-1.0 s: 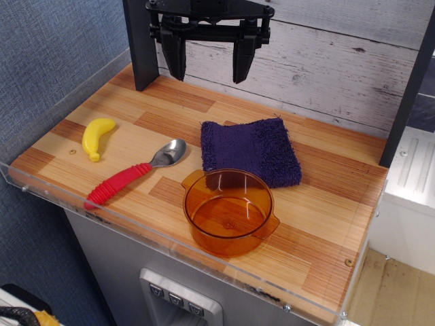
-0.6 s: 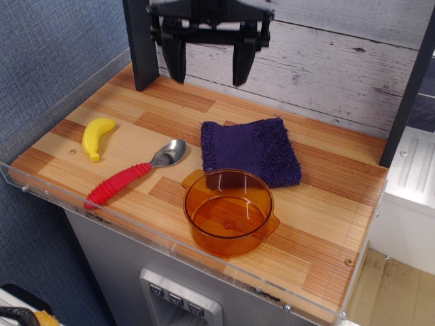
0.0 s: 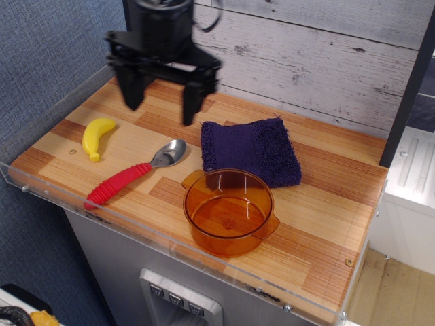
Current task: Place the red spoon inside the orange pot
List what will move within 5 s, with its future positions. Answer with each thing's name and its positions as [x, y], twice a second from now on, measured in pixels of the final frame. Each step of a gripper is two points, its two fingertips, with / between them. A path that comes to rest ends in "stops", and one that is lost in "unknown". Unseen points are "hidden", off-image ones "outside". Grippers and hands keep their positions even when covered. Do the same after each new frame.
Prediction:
red-handled spoon: [135, 173] [135, 173] [135, 173] [135, 173] [135, 173] [131, 171] [126, 160] [130, 131] [151, 129] [189, 159] [203, 205]
black robot gripper: [133, 109]/[187, 125] [109, 135]/[154, 155] [105, 161]/[141, 183] [106, 177]/[137, 199] [106, 181]/[128, 199] [107, 182]/[123, 195] [102, 169]/[118, 182] [106, 142]/[127, 153] [126, 141]/[152, 152] [166, 172]/[193, 185] [177, 219]/[205, 233]

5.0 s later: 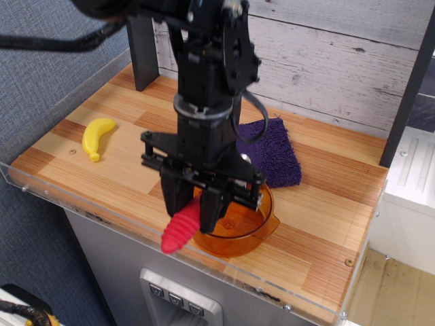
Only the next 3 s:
red-handled spoon: [203, 205] [210, 215] [216, 225] stops
black robot gripper: [177, 219]/[205, 233] [185, 226]/[212, 240] [192, 232]/[220, 247] [176, 214]/[222, 233] [162, 177]/[220, 198] [153, 129]/[208, 147] [137, 83]/[189, 96]

